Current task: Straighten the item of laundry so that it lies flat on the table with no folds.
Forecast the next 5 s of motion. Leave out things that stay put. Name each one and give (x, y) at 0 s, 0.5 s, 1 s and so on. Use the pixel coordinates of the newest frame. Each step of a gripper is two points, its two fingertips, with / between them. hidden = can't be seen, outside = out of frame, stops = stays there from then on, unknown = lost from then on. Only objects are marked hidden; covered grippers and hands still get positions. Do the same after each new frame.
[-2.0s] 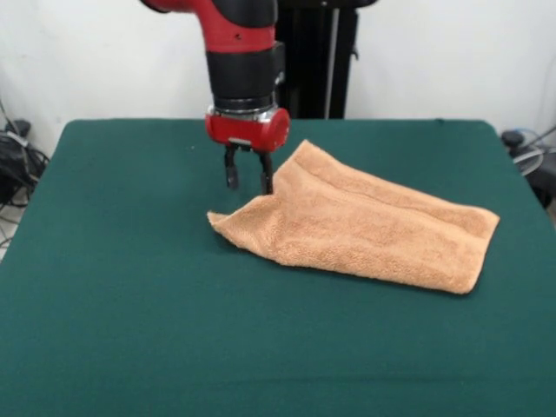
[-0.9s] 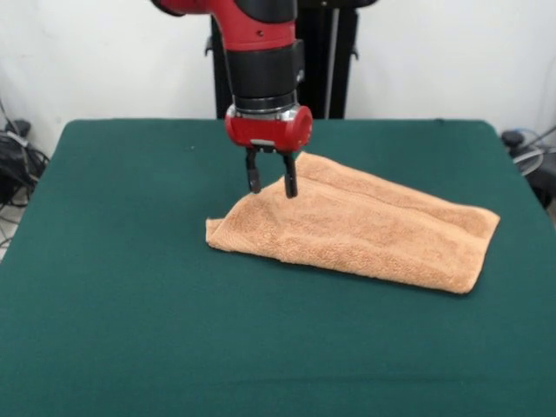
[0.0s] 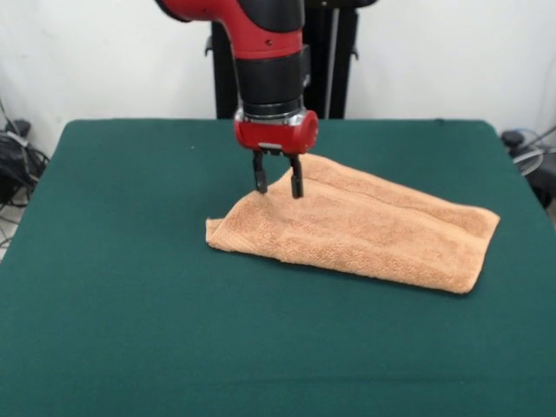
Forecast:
orange towel: (357, 226) (357, 226) (357, 226) (357, 226) (357, 226) (357, 226) (357, 226) (355, 224) (350, 220) (344, 215) (333, 197)
gripper: (298, 195)/(272, 192) (276, 191)/(251, 187) (264, 194)/(239, 188) (272, 200)/(248, 195) (276, 202)/(252, 197) (265, 201)/(265, 201) (267, 202)/(267, 202) (265, 194)/(265, 194) (268, 165)/(268, 165) (269, 148)/(269, 148) (275, 123)/(275, 123)

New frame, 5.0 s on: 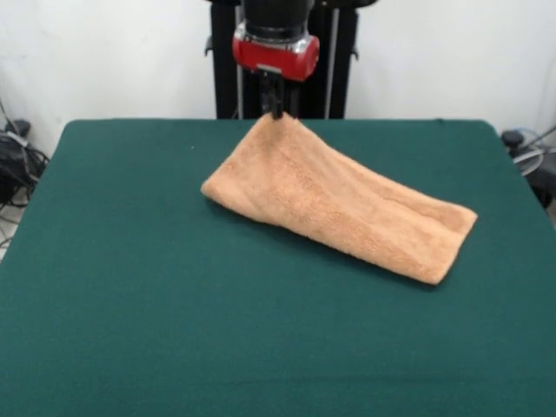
orange towel: (333, 197) (318, 161) (316, 136) (316, 115) (308, 89) (286, 67) (277, 78) (255, 100) (196, 113) (175, 127) (176, 143)
gripper: (275, 119)/(275, 119) (277, 59)/(277, 59) (280, 26)/(280, 26) (298, 1)/(298, 1) outside outside outside outside outside outside (175, 6)/(175, 6)

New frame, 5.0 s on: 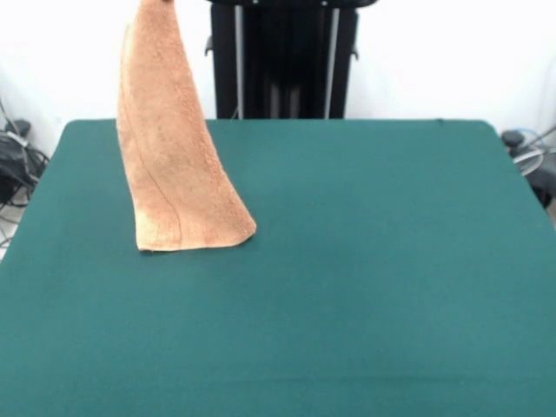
orange towel: (174, 142) (192, 157) (200, 169) (203, 169) (208, 162) (235, 133) (308, 111) (288, 97) (244, 119) (217, 133) (237, 128)
gripper: outside (220, 40)/(220, 40) (252, 81)/(252, 81) (265, 92)/(265, 92) (270, 74)/(270, 74) (279, 28)/(279, 28) outside outside outside outside outside

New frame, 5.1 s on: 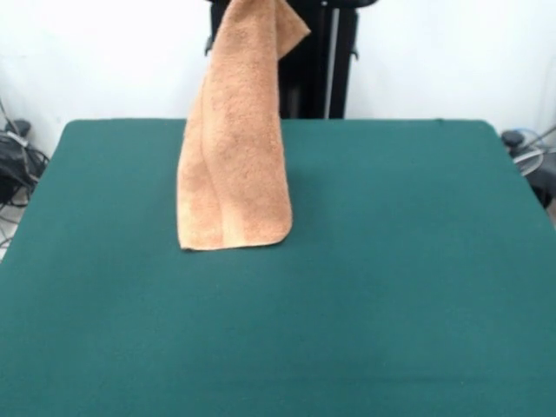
orange towel: (239, 128) (251, 124) (265, 120) (241, 157) (231, 164) (241, 167) (248, 177) (250, 183) (271, 198) (304, 220) (317, 223)
gripper: outside outside outside (226, 83)/(226, 83) (197, 113)/(197, 113) (253, 108)/(253, 108) (279, 132)/(279, 132) (304, 120)/(304, 120) (303, 82)/(303, 82) (324, 61)/(324, 61) (341, 54)/(341, 54)

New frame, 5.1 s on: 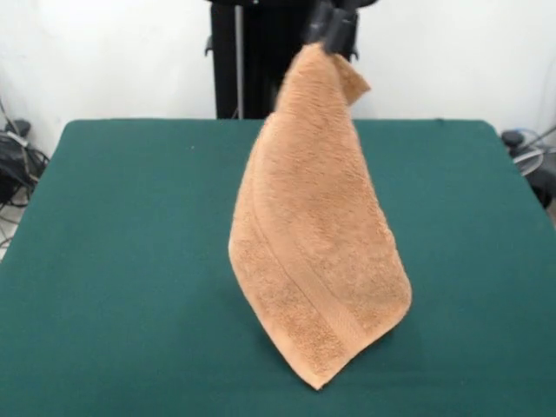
orange towel: (316, 222) (166, 191) (19, 146) (71, 155) (146, 178) (205, 209) (210, 218) (212, 216) (217, 199) (220, 194) (224, 196)
gripper: (331, 49)/(331, 49) (140, 24)/(140, 24) outside outside outside (195, 48)/(195, 48) (210, 68)/(210, 68) (217, 68)/(217, 68) (207, 42)/(207, 42) (215, 42)/(215, 42) (234, 53)/(234, 53)

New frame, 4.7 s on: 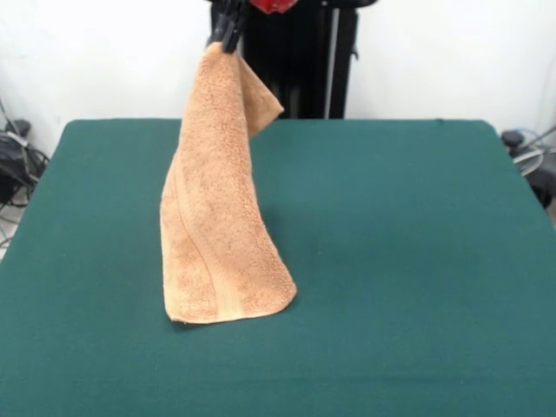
orange towel: (222, 195) (225, 196) (231, 219) (234, 233) stops
gripper: (221, 46)/(221, 46) (239, 55)/(239, 55) (257, 64)/(231, 45) (273, 61)/(247, 43) (274, 60)/(247, 42) (269, 68)/(242, 50) (247, 69)/(217, 49) (232, 71)/(202, 51) (238, 73)/(206, 53) (224, 75)/(193, 55) (219, 90)/(188, 71)

